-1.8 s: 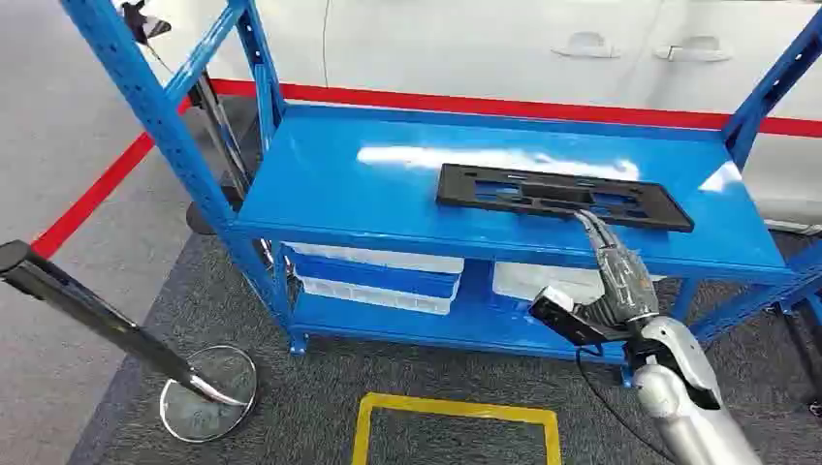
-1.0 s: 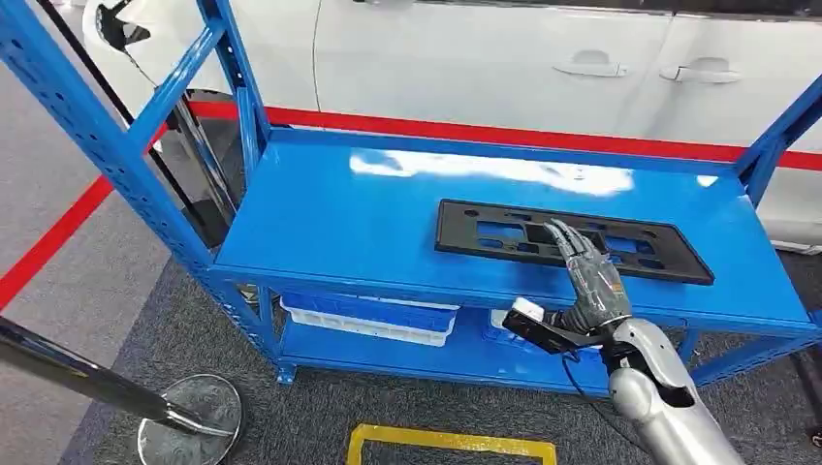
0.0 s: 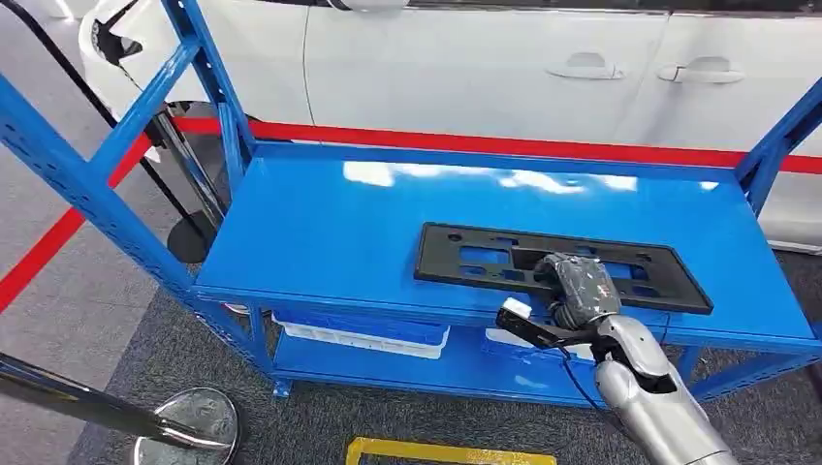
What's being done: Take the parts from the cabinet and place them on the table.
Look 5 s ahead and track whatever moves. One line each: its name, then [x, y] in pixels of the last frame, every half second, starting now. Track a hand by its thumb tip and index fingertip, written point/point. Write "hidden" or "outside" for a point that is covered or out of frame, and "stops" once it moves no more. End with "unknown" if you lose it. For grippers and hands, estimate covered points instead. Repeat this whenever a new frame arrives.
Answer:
black plastic license plate bracket: [560, 267] [551, 271] [532, 261] [514, 250] [506, 246] [493, 243] [488, 239] [485, 234] [483, 230] stops
right robot hand: [550, 303]/[536, 271] [545, 306]/[530, 275] [539, 290]/[527, 265] [533, 274]/[524, 254] [528, 270]/[519, 251] [519, 267]/[510, 246] [517, 263]/[507, 242] [517, 260]/[505, 237] [516, 257]/[503, 234] stops

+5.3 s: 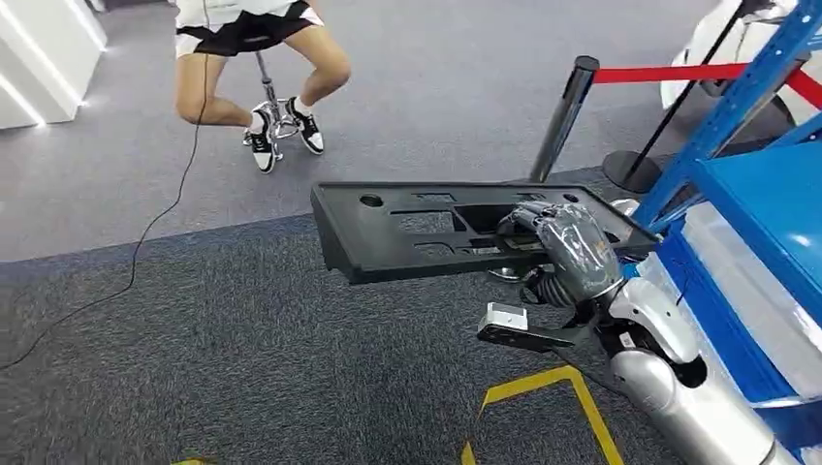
black plastic license plate bracket: [478, 229] [475, 224] [471, 222] [469, 217] [468, 208] [470, 195] [474, 184] [479, 171] [480, 164] [462, 177] [450, 187]
right robot hand: [510, 256]/[498, 232] [507, 252]/[495, 230] [504, 250]/[492, 227] [504, 245]/[491, 221] [505, 238]/[492, 212] [506, 226]/[494, 199] [509, 216]/[497, 187] [513, 203]/[501, 172] [514, 196]/[502, 166] [489, 208]/[477, 179] [471, 218]/[458, 190]

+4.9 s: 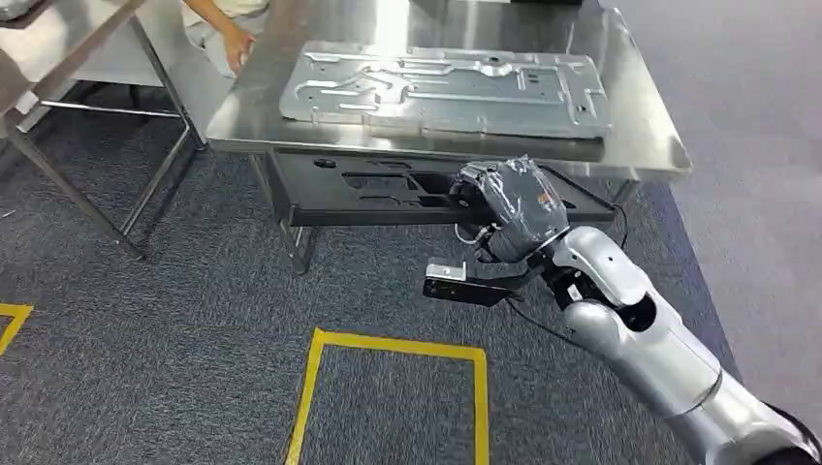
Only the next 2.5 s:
black plastic license plate bracket: [443, 190] [478, 176] [527, 164] [545, 175] [554, 183] [563, 190]
right robot hand: [465, 221]/[452, 193] [495, 206]/[482, 180] [523, 188]/[511, 162] [534, 197]/[522, 174] [544, 204]/[535, 180] [554, 209]/[545, 185]

